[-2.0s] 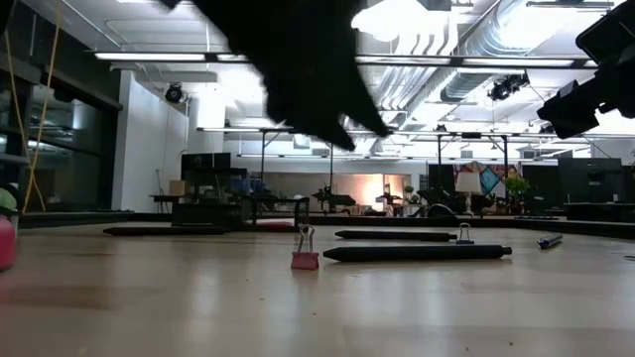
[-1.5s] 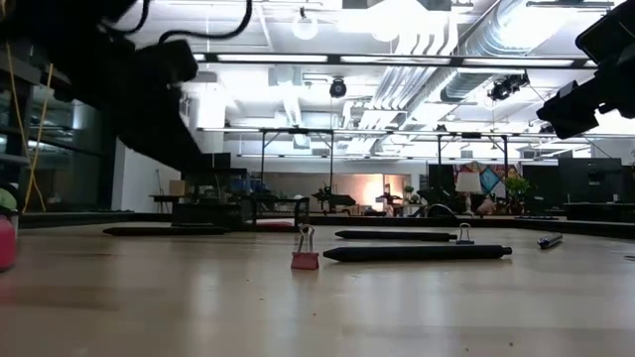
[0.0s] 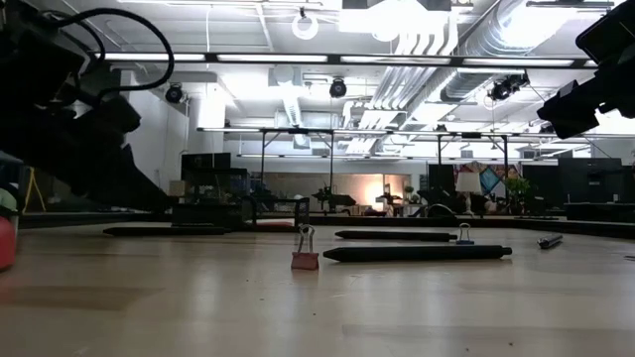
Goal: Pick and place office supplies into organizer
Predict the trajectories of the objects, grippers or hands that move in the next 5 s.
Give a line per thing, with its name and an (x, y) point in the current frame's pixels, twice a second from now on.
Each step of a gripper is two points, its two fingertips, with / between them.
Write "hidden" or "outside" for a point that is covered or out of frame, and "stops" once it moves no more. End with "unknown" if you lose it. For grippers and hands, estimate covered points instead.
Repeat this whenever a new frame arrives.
black pen: (167, 231) (167, 231) (167, 231) (167, 231) (167, 231) (167, 231) (167, 231) (172, 226) (187, 212) (201, 197) (212, 183)
robot's left gripper: (166, 211)/(171, 210) (163, 223)/(169, 225) (172, 230)/(183, 227) (171, 236)/(175, 236) (166, 238)/(169, 240) (168, 238)/(170, 239) (177, 234)/(177, 234) (182, 229)/(182, 229) (200, 211)/(200, 210) (209, 199)/(210, 199) (221, 184)/(221, 183)
robot's right gripper: (570, 98)/(538, 116) (570, 98)/(538, 116) (570, 98)/(538, 116) (570, 98)/(538, 116) (570, 98)/(538, 116) (570, 98)/(538, 116) (569, 98)/(538, 116) (541, 45)/(521, 80) (508, 87)/(500, 114) (485, 79)/(479, 119) (456, 82)/(448, 117)

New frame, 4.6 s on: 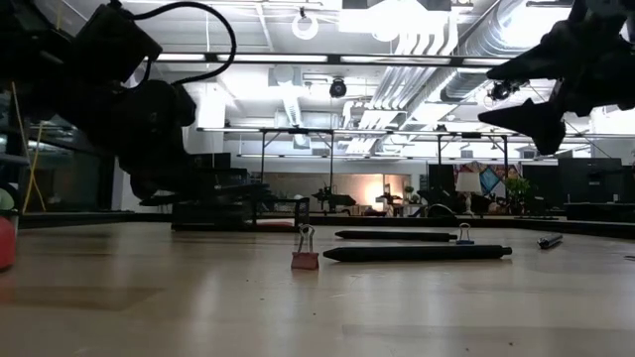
black pen: (204, 194) (213, 180) (222, 165) (231, 151) (234, 143) (236, 135) (236, 135) (236, 135) (236, 133) stops
robot's left gripper: (213, 195)/(213, 194) (222, 182)/(222, 181) (232, 164)/(232, 162) (236, 151)/(236, 150) (240, 141)/(240, 139) (241, 137)/(241, 135) (242, 137)/(242, 135) (242, 137)/(242, 135) (242, 138)/(242, 135) (241, 139)/(241, 137) (239, 122)/(239, 120)
robot's right gripper: (485, 77)/(477, 116) (436, 93)/(432, 125) (348, 138)/(350, 164) (320, 144)/(322, 166) (291, 104)/(295, 132) (283, 108)/(289, 135) (269, 120)/(277, 147) (262, 113)/(268, 137) (263, 117)/(266, 130) (264, 119)/(265, 123) (264, 116)/(265, 119)

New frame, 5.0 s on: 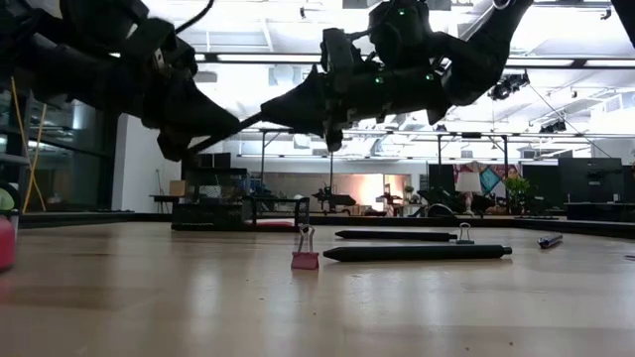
black pen: (236, 128) (241, 135) (245, 142) (222, 117) (239, 113) (237, 129) (235, 145) (237, 175) (217, 196) stops
robot's left gripper: (239, 122)/(239, 120) (219, 74)/(218, 72) (179, 56)/(178, 54) (163, 49)/(161, 44) (168, 65)/(149, 32) (167, 84)/(143, 46) (167, 87)/(143, 50) (164, 95)/(141, 60) (163, 105)/(140, 72) (162, 115)/(142, 82) (164, 108)/(145, 72)
robot's right gripper: (264, 116)/(265, 119) (268, 124)/(269, 127) (268, 121)/(269, 124) (243, 96)/(245, 100) (254, 90)/(256, 93) (266, 101)/(268, 103) (246, 115)/(248, 117) (240, 142)/(244, 145) (230, 126)/(241, 132) (221, 112)/(228, 127) outside/(16, 104)

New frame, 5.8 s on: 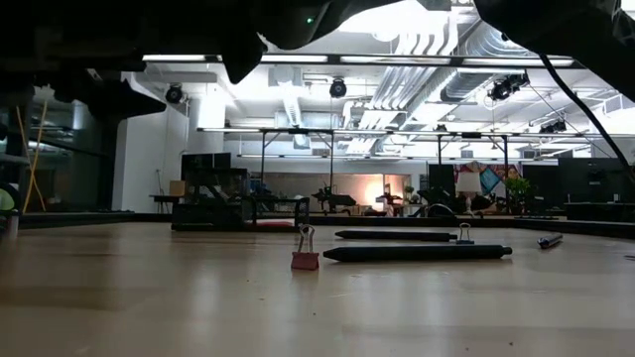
robot's left gripper: (165, 107)/(145, 71) (164, 108)/(144, 72) (163, 108)/(142, 71) (162, 111)/(143, 75) (167, 105)/(152, 72) (167, 107)/(154, 76) (168, 108)/(158, 80) (171, 98)/(164, 64) (174, 91)/(165, 59) stops
robot's right gripper: outside outside outside outside (314, 43)/(310, 57) (356, 152)/(356, 158) (385, 201)/(389, 205) (391, 207)/(395, 215) (386, 194)/(385, 195) (414, 231)/(415, 228) (419, 240)/(420, 239)

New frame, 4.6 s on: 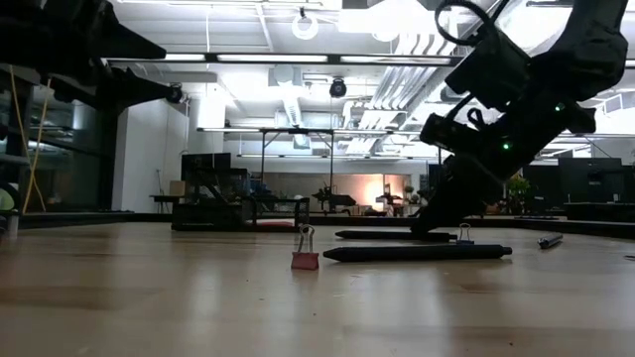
black pen: (396, 236) (396, 236) (393, 232) (363, 186) (338, 151) (305, 115) (294, 101) (290, 86) (290, 88) (291, 92) (292, 97)
robot's left gripper: (173, 91)/(166, 58) (174, 91)/(166, 57) (174, 88)/(166, 53) (173, 95)/(168, 63) (175, 83)/(154, 45) (188, 106)/(175, 78) (203, 104)/(193, 77) (207, 87)/(199, 61) (227, 86)/(221, 64) (259, 90)/(257, 69) (268, 89)/(266, 71)
robot's right gripper: (413, 232)/(415, 229) (419, 240)/(420, 240) (413, 235)/(413, 235) (380, 193)/(380, 193) (358, 159)/(358, 160) (325, 124)/(325, 125) (314, 109)/(314, 110) (307, 94)/(308, 97) (308, 96)/(309, 98) (310, 100)/(310, 103) (312, 105)/(313, 108)

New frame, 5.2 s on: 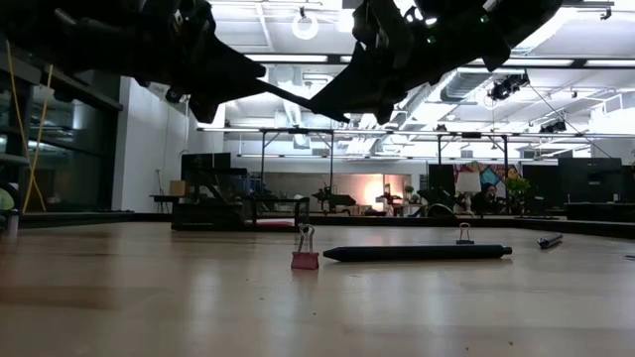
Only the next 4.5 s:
black pen: (293, 98) (293, 103) (293, 101) (292, 89) (296, 52) (298, 15) hidden hidden (301, 0) (300, 2)
robot's left gripper: (267, 87)/(266, 75) (267, 82)/(266, 80) (264, 90)/(264, 88) (266, 82)/(266, 80) (270, 35)/(270, 34) (267, 14)/(267, 12) outside stops
robot's right gripper: (312, 105)/(313, 108) (312, 106)/(313, 108) (316, 111)/(318, 118) (356, 155)/(363, 156) (304, 143)/(313, 146) (349, 108)/(351, 117) (329, 13)/(328, 26) outside/(323, 11) outside outside/(317, 13)

